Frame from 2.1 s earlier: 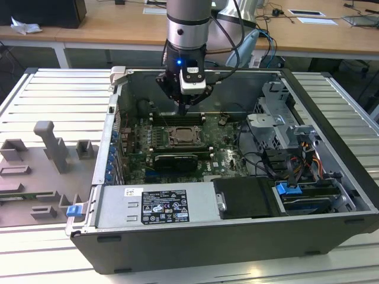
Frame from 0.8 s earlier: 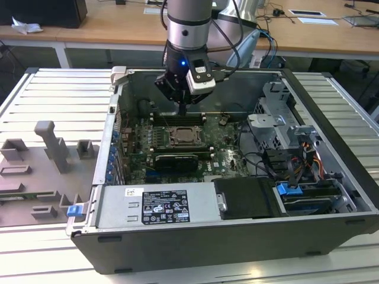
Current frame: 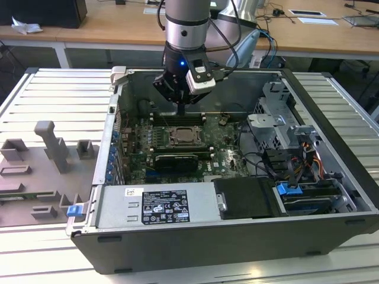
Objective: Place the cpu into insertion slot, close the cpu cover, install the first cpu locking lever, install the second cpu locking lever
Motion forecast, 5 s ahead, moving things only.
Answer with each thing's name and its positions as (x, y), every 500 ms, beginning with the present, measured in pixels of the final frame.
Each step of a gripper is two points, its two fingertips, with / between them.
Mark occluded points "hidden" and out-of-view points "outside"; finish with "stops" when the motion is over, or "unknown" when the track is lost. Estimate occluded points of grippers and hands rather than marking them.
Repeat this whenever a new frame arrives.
gripper: (181, 116)/(181, 116) (180, 116)/(180, 116) (180, 116)/(179, 116) (178, 116)/(178, 116) (171, 116)/(171, 116) (169, 116)/(169, 116) (168, 116)/(167, 116) (165, 117)/(165, 117) (161, 117)/(160, 117) (157, 118)/(156, 118) (155, 117)/(154, 117)

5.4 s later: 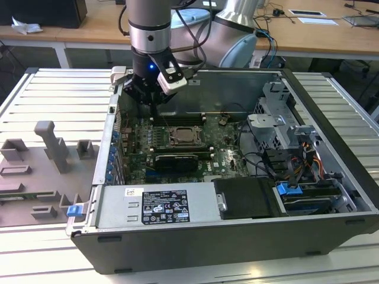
metal CPU locking lever: (165, 121) (165, 121) (174, 121) (181, 122) stops
gripper: (154, 117)/(153, 117) (153, 116)/(153, 116) (155, 114)/(155, 114) (162, 115)/(162, 115) (167, 114)/(166, 114) (173, 117)/(173, 117) (176, 118)/(176, 118) (180, 119)/(179, 119) (182, 119)/(181, 119) (183, 119)/(183, 119) (185, 119)/(185, 119)

